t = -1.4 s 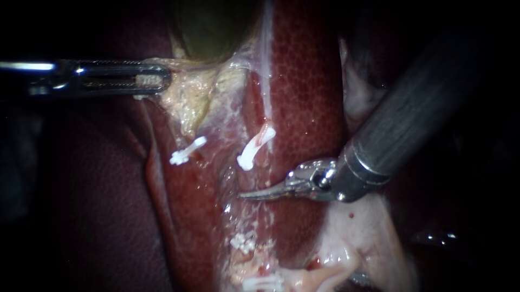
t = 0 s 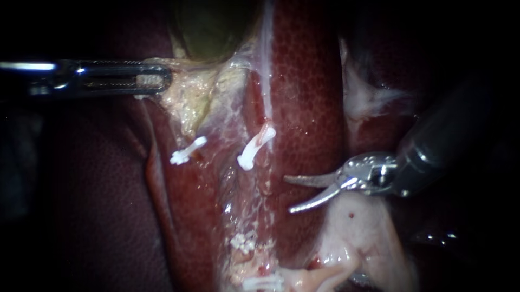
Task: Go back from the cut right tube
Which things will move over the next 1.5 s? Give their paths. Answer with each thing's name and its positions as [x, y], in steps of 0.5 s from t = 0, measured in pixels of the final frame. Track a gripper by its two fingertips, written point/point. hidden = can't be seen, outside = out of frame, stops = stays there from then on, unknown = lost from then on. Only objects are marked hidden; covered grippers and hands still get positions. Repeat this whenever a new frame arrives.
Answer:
gallbladder with pale fatty neck: [208, 55] [208, 55] [218, 62] [220, 64]
white surgical clip: [188, 151] [188, 151] [225, 165] [233, 165]
left gripper: [171, 77]/[169, 84] [172, 78]/[170, 84] [205, 104]/[202, 110] [217, 116]/[214, 122]
right gripper: [284, 178]/[289, 211] [317, 142]/[327, 180] stops

